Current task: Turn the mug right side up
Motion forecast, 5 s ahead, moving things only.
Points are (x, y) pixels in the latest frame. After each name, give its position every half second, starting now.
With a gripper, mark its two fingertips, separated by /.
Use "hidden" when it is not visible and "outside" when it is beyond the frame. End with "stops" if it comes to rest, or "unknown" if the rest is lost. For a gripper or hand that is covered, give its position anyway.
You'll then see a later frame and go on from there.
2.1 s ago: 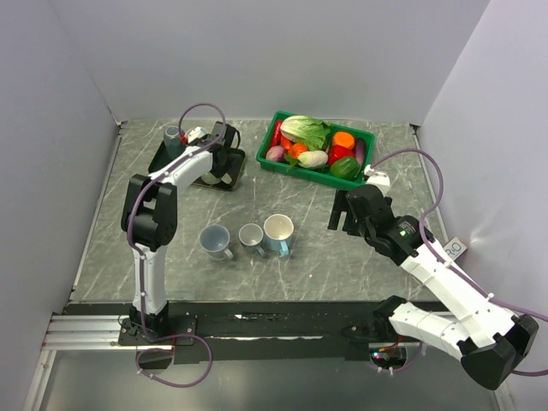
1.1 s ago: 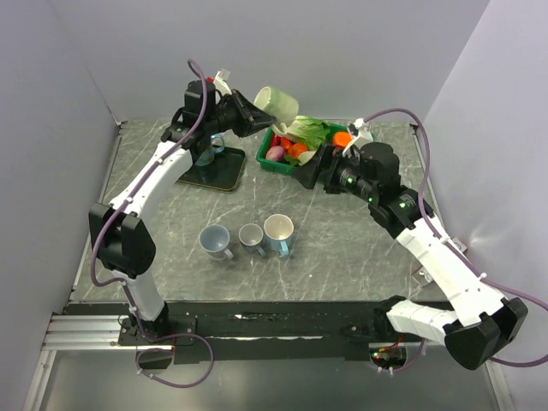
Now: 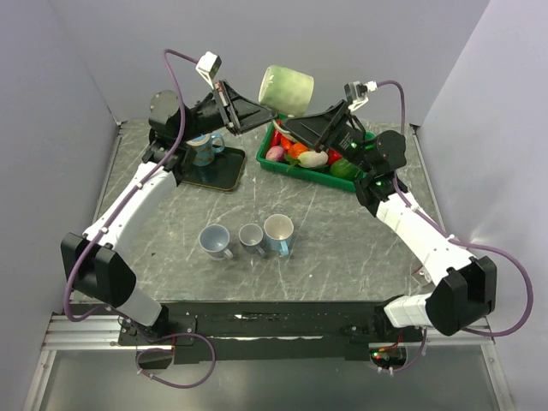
light green mug: (286, 91) (284, 88) (282, 102) (318, 153) (317, 213) (315, 227) (311, 233) hidden (310, 234) stops
robot's left gripper: (277, 114)/(277, 113) (276, 114)/(276, 113) (271, 125)/(281, 121) (234, 138)/(258, 133) (220, 172)/(245, 163) (220, 175)/(245, 166) (220, 176)/(245, 166) (222, 175)/(247, 165) (212, 167)/(236, 152) (207, 147)/(222, 124) (205, 159)/(214, 135)
robot's right gripper: (282, 120)/(281, 122) (276, 119)/(275, 120) (278, 129)/(278, 131) (327, 170)/(331, 170) (327, 234)/(332, 234) (316, 246)/(321, 246) (313, 250)/(317, 250) (305, 256)/(321, 255) (303, 243)/(334, 243) (324, 216)/(355, 221) (337, 216)/(368, 221)

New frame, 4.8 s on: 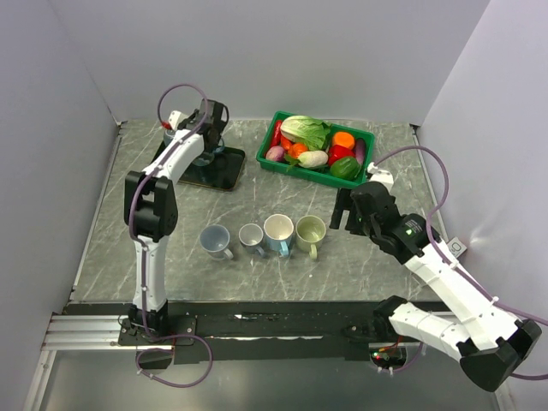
blue butterfly mug: (203, 150) (203, 150) (203, 150) (200, 157) (197, 160) (197, 160) (196, 161) (203, 144) (232, 104) (254, 84) (268, 78)
robot's left gripper: (207, 155)/(217, 131) (210, 157)/(217, 133) (209, 158)/(212, 134) (207, 163)/(210, 144) (202, 172)/(208, 155) (203, 166)/(208, 155) (203, 162)/(205, 158) (208, 156)/(210, 151) (236, 116)/(238, 112) (249, 101)/(249, 97) (262, 103)/(261, 101)
robot's right gripper: (334, 216)/(365, 221) (338, 216)/(370, 221) (341, 214)/(373, 220) (340, 213)/(371, 219) (340, 210)/(371, 217) (342, 211)/(373, 217) (341, 210)/(372, 216) (330, 203)/(360, 208) (289, 170)/(309, 176) (271, 137)/(279, 147) (272, 105)/(275, 110)

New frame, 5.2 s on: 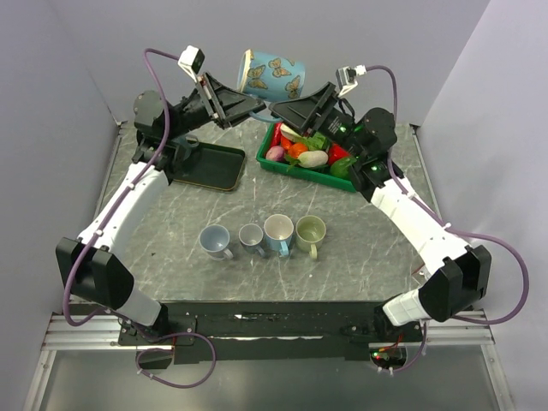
blue butterfly mug: (271, 77) (271, 81) (282, 95) (310, 118) (353, 160) (343, 200) hidden (344, 223) stops
robot's left gripper: (264, 103)/(263, 101) (266, 108)/(265, 106) (259, 119)/(267, 113) (226, 127)/(249, 126) (222, 131)/(247, 128) (221, 136)/(247, 131) (219, 135)/(245, 130) (217, 135)/(242, 129) (208, 138)/(232, 126) (177, 141)/(194, 118) (178, 140)/(182, 114)
robot's right gripper: (269, 105)/(272, 111) (268, 108)/(269, 111) (278, 115)/(280, 117) (312, 135)/(317, 137) (352, 178)/(359, 179) (344, 215)/(351, 216) (346, 235)/(353, 236) (341, 239)/(347, 241) (332, 237)/(359, 245) (345, 206)/(373, 219) (353, 197)/(382, 210)

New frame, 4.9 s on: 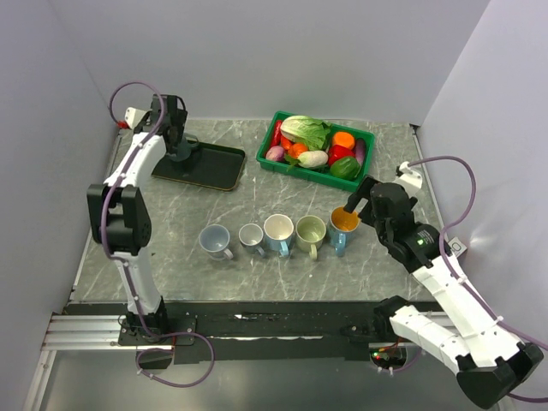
tall grey-blue mug: (176, 143) (176, 143) (176, 143) (176, 148) (168, 156) (167, 155) (167, 155) (167, 156) (166, 158) (180, 148) (219, 104)
robot's left gripper: (174, 146)/(181, 120) (183, 151)/(184, 126) (187, 154)/(186, 130) (186, 157)/(188, 137) (179, 174)/(183, 157) (169, 161)/(176, 147) (170, 162)/(175, 153) (171, 165)/(177, 156) (176, 160)/(176, 159) (184, 150)/(185, 148) (227, 118)/(227, 117)
robot's right gripper: (352, 197)/(380, 210) (358, 196)/(386, 211) (362, 195)/(389, 211) (359, 195)/(385, 211) (358, 199)/(383, 215) (357, 199)/(382, 215) (355, 198)/(379, 214) (354, 198)/(379, 214) (351, 197)/(376, 213) (325, 182)/(347, 194) (296, 156)/(305, 172)

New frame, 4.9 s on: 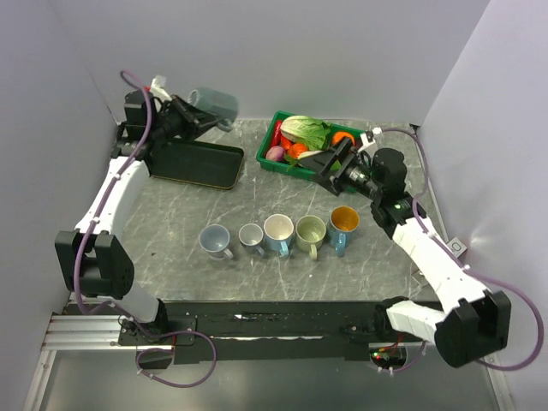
tall grey-blue mug: (213, 106) (258, 92) (272, 94) (273, 102) (318, 114) (375, 149) (390, 201) (382, 224) stops
robot's left gripper: (219, 119)/(219, 118) (259, 113)/(259, 113) (272, 119)/(272, 118) (273, 120)/(274, 119) (261, 130)/(277, 126) (254, 142)/(274, 138) (252, 140)/(273, 136) (251, 141)/(272, 137) (250, 143)/(271, 139) (248, 144)/(270, 140) (223, 148)/(249, 142)
robot's right gripper: (300, 160)/(310, 175) (280, 129)/(280, 140) (276, 120)/(275, 126) (274, 124)/(274, 125) (306, 134)/(309, 136) (382, 157)/(387, 159) (385, 216)/(390, 218) (376, 232)/(381, 234) (373, 235)/(377, 237) (366, 228)/(386, 241) (376, 205)/(403, 224)

